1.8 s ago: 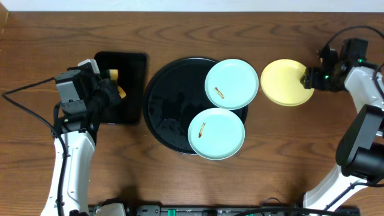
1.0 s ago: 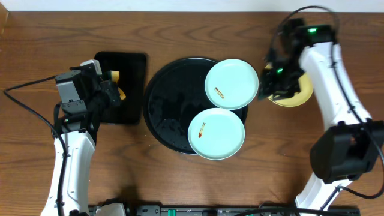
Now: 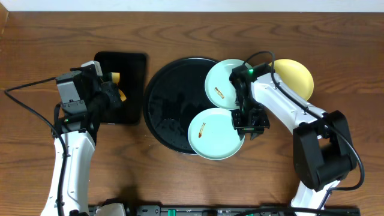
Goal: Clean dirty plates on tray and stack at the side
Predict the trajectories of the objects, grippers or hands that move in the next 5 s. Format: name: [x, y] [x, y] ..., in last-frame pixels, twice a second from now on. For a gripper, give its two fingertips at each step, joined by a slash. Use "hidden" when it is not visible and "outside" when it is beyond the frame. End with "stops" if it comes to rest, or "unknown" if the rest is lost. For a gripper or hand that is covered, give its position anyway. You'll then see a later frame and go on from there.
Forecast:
mint green plate: [216, 134] [213, 132] [209, 130] [205, 122] [201, 114] [198, 110] [197, 113] stops
yellow and green sponge: [117, 87] [117, 87] [120, 88] [136, 90] [151, 93] [164, 98] [176, 106] [182, 112] stops
robot's left gripper: [115, 86]/[116, 85] [115, 86]/[116, 85] [115, 85]/[116, 85] [115, 85]/[116, 85] [140, 84]/[142, 84] [167, 98]/[169, 99] [174, 104]/[175, 105] [182, 112]/[183, 112] stops
robot's right gripper: [242, 139]/[249, 139] [239, 139]/[245, 139] [235, 116]/[235, 116] [229, 96]/[229, 96] [223, 104]/[223, 104] [223, 106]/[223, 106] [222, 109]/[222, 109] stops

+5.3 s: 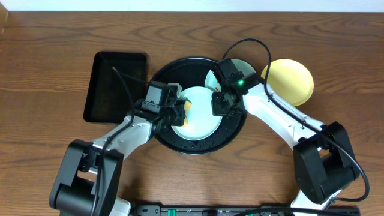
mint green plate: [196, 113] [196, 113] [196, 113] [195, 112] [195, 113] [195, 112] [197, 99] [189, 77] [180, 77] [181, 81] [182, 86]
yellow and green sponge: [184, 113] [186, 110] [187, 106] [189, 102] [191, 94] [184, 79] [138, 62] [110, 77] [118, 80] [138, 86] [153, 96]
robot's left gripper: [183, 112]/[184, 113] [185, 108]/[186, 109] [187, 104]/[188, 104] [188, 99]/[189, 100] [190, 93]/[191, 93] [192, 74]/[193, 74] [127, 60]/[128, 60] [108, 76]/[109, 76] [112, 80]/[113, 79] [143, 84]/[143, 83] [167, 97]/[168, 96]
robot's right gripper: [221, 109]/[221, 109] [221, 109]/[221, 109] [221, 110]/[221, 110] [221, 110]/[221, 110] [221, 110]/[221, 110] [220, 110]/[220, 110] [224, 84]/[224, 84] [198, 59]/[198, 59] [191, 62]/[191, 62] [196, 65]/[196, 65] [195, 66]/[195, 66]

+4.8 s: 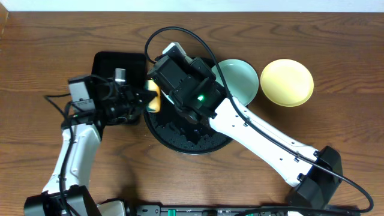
mint green plate: [182, 86] hidden hidden hidden [169, 76] hidden hidden hidden [197, 94] stops
yellow and green sponge: [153, 96] hidden hidden hidden [133, 67] [118, 72] [125, 85] [140, 89] [148, 94] [146, 99] [145, 99]
robot's left gripper: [158, 95]/[158, 94] [166, 94]/[167, 93] [163, 90]/[164, 89] [158, 83]/[158, 82] [129, 60]/[129, 59] [121, 71]/[121, 71] [129, 85]/[129, 84] [157, 92]/[158, 91] [150, 92]/[151, 91] [147, 97]/[148, 97] [147, 97]/[148, 97]
robot's right gripper: [196, 65]/[196, 65] [187, 72]/[187, 72] [182, 76]/[182, 76] [184, 73]/[184, 73] [185, 73]/[185, 73] [196, 68]/[196, 68] [197, 67]/[197, 67] [203, 64]/[203, 64] [213, 76]/[225, 72] [219, 81]/[230, 79] [217, 91]/[223, 90]

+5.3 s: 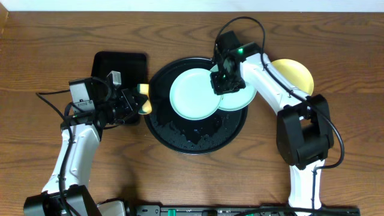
yellow and green sponge: [144, 99] [133, 96] [122, 93] [118, 93] [117, 96] [117, 96] [118, 96] [119, 96] [121, 95] [118, 85] [110, 67]
robot's left gripper: [145, 97]/[146, 97] [138, 92]/[139, 91] [115, 84]/[116, 83] [108, 89]/[124, 85] [104, 87]/[121, 84] [109, 90]/[124, 87] [110, 96]/[127, 92] [107, 90]/[125, 85] [110, 91]/[129, 86] [121, 93]/[122, 93] [105, 65]/[107, 65]
robot's right gripper: [215, 92]/[222, 91] [217, 94]/[217, 94] [225, 84]/[225, 84] [220, 87]/[220, 87] [220, 87]/[220, 87] [220, 88]/[220, 88] [220, 88]/[220, 88] [220, 88]/[220, 88] [221, 88]/[221, 88] [223, 89]/[223, 89] [221, 85]/[221, 85]

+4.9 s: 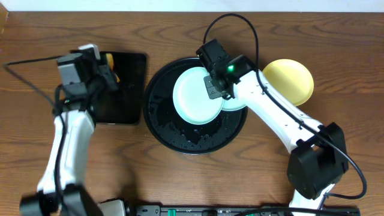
mint green plate: [198, 95] [197, 94] [195, 96] [200, 100] [199, 106] [197, 110] [196, 114] stops
yellow and green sponge: [110, 68] [109, 66] [106, 73] [120, 76] [109, 71] [136, 80] [163, 92] [188, 111] [199, 116] [198, 116] [190, 109]
robot's left gripper: [107, 68]/[109, 67] [106, 67]/[107, 67] [105, 75]/[106, 75] [118, 77]/[119, 77] [107, 72]/[109, 72] [118, 73]/[119, 73] [163, 92]/[164, 92] [189, 113]/[190, 114] [198, 117]/[199, 118] [196, 117]/[197, 117] [185, 109]/[186, 109]
robot's right gripper: [222, 85]/[222, 85] [220, 83]/[220, 83] [218, 86]/[218, 86] [225, 90]/[225, 90] [224, 95]/[224, 95] [222, 96]/[222, 96] [220, 106]/[220, 106] [221, 110]/[221, 110] stops

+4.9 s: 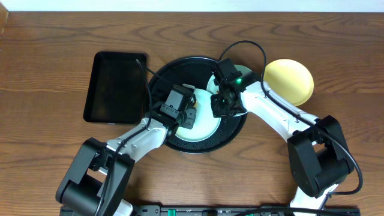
mint green plate: [195, 115] [195, 115] [195, 115] [197, 112] [202, 107] [206, 102] [209, 99] [208, 96] [204, 90] [193, 89] [187, 88]
yellow and green sponge: [190, 109] hidden [168, 93] hidden hidden hidden [130, 91] stops
robot's left gripper: [186, 110]/[188, 111] [178, 105]/[180, 105] [170, 93]/[171, 93] [149, 73]/[151, 73] [126, 80]/[127, 79] [127, 88]/[129, 87] [129, 92]/[131, 91] stops
robot's right gripper: [221, 111]/[221, 111] [221, 112]/[221, 112] [221, 112]/[221, 112] [223, 101]/[223, 101] [206, 75]/[206, 75] [210, 82]/[227, 73] [231, 92]/[244, 89] [228, 97]/[233, 96] [228, 71]/[228, 71] [201, 76]/[201, 76] [205, 74]/[205, 74]

